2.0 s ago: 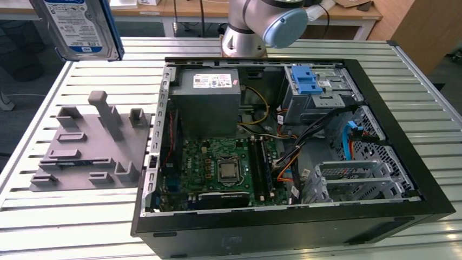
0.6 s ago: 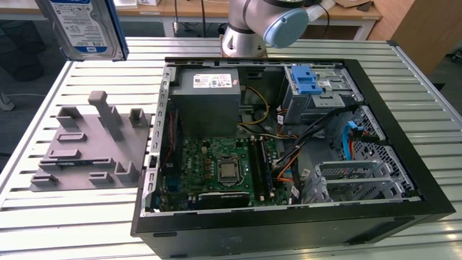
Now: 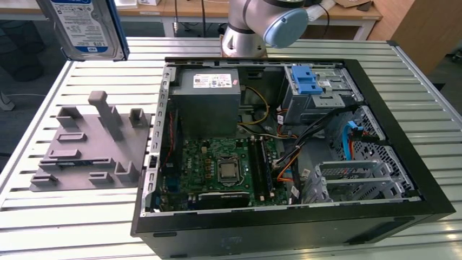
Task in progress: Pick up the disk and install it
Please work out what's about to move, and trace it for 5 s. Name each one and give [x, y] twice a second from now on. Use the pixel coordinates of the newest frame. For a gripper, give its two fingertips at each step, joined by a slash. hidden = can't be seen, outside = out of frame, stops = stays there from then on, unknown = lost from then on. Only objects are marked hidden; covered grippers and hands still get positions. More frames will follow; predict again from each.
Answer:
hard disk in blue caddy: [84, 16] [86, 16] [87, 16] [89, 16] [89, 16] [90, 16] [91, 16] stops

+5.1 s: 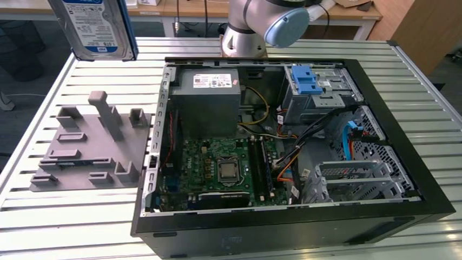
hard disk in blue caddy: [95, 16] [96, 16] [97, 16] [99, 16] [101, 16] [103, 16] [105, 16] [106, 16] [108, 16] stops

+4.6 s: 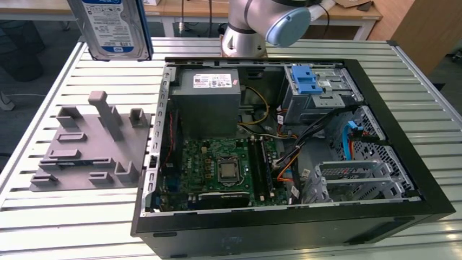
hard disk in blue caddy: [110, 16] [112, 16] [114, 16] [115, 16] [117, 16] [119, 16] [121, 16] [122, 16] [124, 16] stops

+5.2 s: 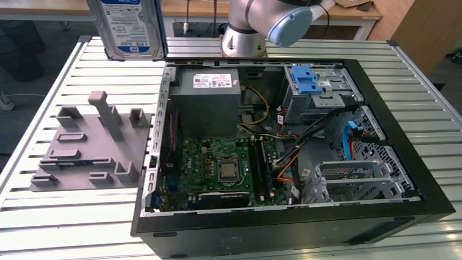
hard disk in blue caddy: [128, 16] [129, 16] [131, 16] [132, 16] [135, 16] [136, 16] [138, 16] [140, 16] [142, 16] stops

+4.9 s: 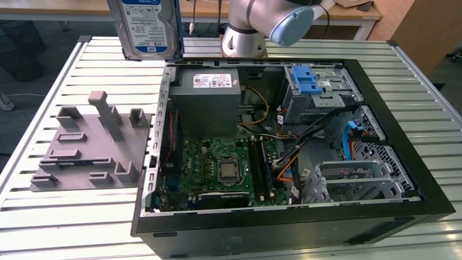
hard disk in blue caddy: [146, 16] [146, 19] [146, 22] [145, 25] [145, 26] [145, 27] [145, 27] [145, 28] [146, 29] [149, 33] [159, 34]
gripper: outside outside/[117, 1] outside/[115, 5] outside/[114, 8] [119, 1]/[114, 9] [119, 1]/[114, 9] [119, 1]/[114, 9] [119, 1]/[114, 9] [117, 3]/[113, 12] [121, 6]/[116, 15] [134, 7]/[130, 16]

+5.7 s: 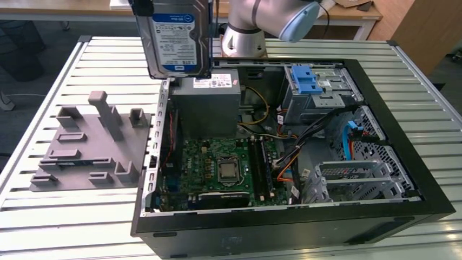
hard disk in blue caddy: [176, 35] [184, 35] [188, 36] [188, 40] [190, 43] [197, 44] [205, 44] [213, 44] [218, 46] [223, 47] [228, 49]
gripper: [151, 8]/[148, 17] [161, 8]/[158, 17] [164, 9]/[161, 18] [163, 13]/[161, 22] [163, 17]/[161, 26] [171, 17]/[169, 27] [180, 18]/[179, 27] [188, 18]/[187, 27] [199, 18]/[198, 28] [207, 18]/[207, 28] [208, 21]/[208, 31]

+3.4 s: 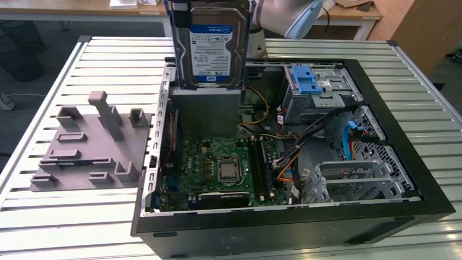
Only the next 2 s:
hard disk in blue caddy: [212, 44] [217, 46] [222, 47] [227, 49] [232, 50]
gripper: [187, 18]/[186, 27] [197, 18]/[196, 28] [206, 18]/[206, 28] [208, 20]/[208, 30] [208, 24]/[208, 35]

